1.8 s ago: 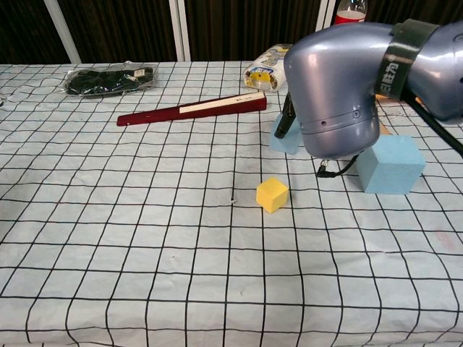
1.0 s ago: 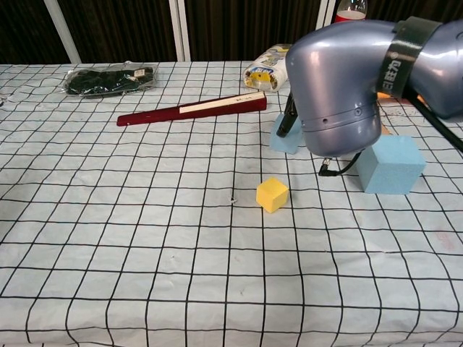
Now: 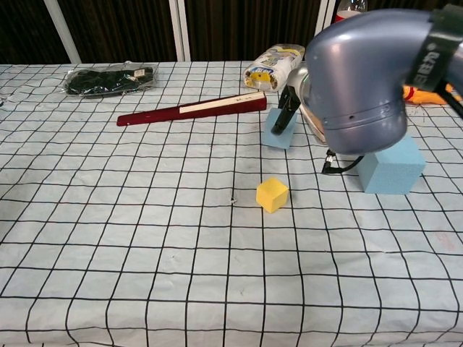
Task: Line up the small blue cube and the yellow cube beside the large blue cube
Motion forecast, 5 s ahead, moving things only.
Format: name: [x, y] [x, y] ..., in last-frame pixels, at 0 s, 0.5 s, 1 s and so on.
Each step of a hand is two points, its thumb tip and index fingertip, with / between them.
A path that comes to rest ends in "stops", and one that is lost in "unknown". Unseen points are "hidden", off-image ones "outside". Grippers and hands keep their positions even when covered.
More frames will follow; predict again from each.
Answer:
small blue cube: [279, 129] [305, 128] [323, 148] [336, 161] [341, 164] [348, 163] [351, 165] [350, 164] [350, 163] [351, 165] [352, 167]
robot hand: [275, 131]/[281, 109] [302, 132]/[301, 106] [323, 155]/[318, 127] [335, 168]/[329, 140] [341, 170]/[334, 143] [347, 170]/[340, 143] [350, 172]/[343, 145] [351, 170]/[343, 144] [351, 170]/[343, 143] [353, 170]/[343, 144] [356, 172]/[345, 146]

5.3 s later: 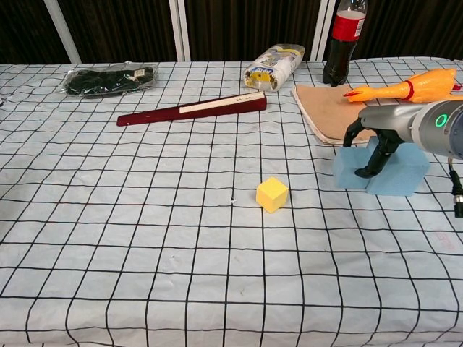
yellow cube: [272, 194] [272, 194] [272, 194] [272, 194] [272, 194] [272, 194] [272, 194] [272, 194] [272, 193] [271, 192] [293, 164]
robot hand: [357, 173]/[347, 147] [357, 171]/[342, 145] [333, 165]/[312, 129] [304, 175]/[276, 133] [281, 197]/[246, 154] [285, 201]/[256, 168] [282, 204]/[259, 175] [276, 202]/[259, 180] [275, 200]/[260, 181] [273, 197]/[260, 179] [294, 166]/[286, 150]

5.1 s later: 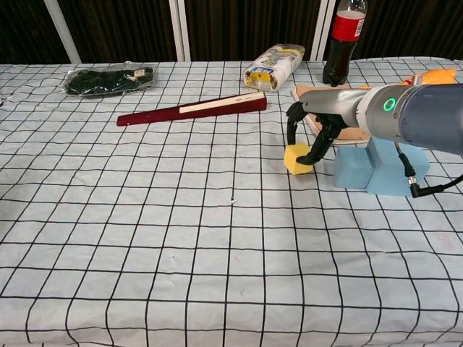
yellow cube: [298, 158] [305, 157] [312, 166] [309, 169] [306, 162] [310, 164] [314, 165] [316, 167] [319, 167] stops
robot hand: [299, 160]/[292, 144] [305, 158]/[300, 142] [311, 168]/[307, 152] [307, 172]/[305, 154] [303, 165]/[302, 148] [307, 167]/[307, 150] [310, 167]/[310, 151] [311, 169]/[312, 152] [315, 170]/[316, 153] [318, 171]/[316, 150] [319, 172]/[315, 148]

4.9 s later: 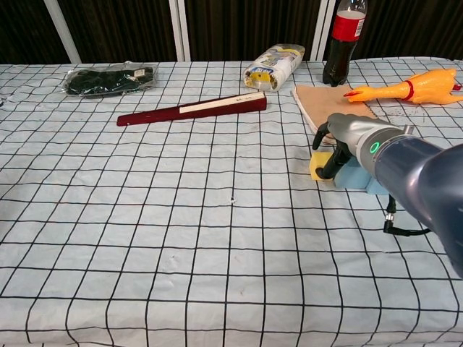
yellow cube: [322, 166] [322, 166] [322, 167] [323, 168] [323, 168] [323, 168] [323, 168] [323, 168] [323, 168] [326, 168] [333, 168]
robot hand: [319, 172]/[315, 148] [320, 172]/[315, 148] [324, 176]/[318, 152] [326, 177]/[321, 154] [326, 175]/[320, 148] [316, 174]/[305, 144] [302, 177]/[283, 147] [310, 185]/[293, 164] [318, 183]/[303, 163] [326, 182]/[313, 166] [332, 181]/[320, 167]

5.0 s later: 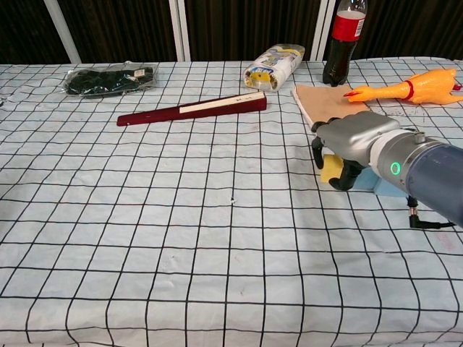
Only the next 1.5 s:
robot hand: [332, 181]/[320, 167] [326, 180]/[313, 163] [323, 114]/[302, 67] outside

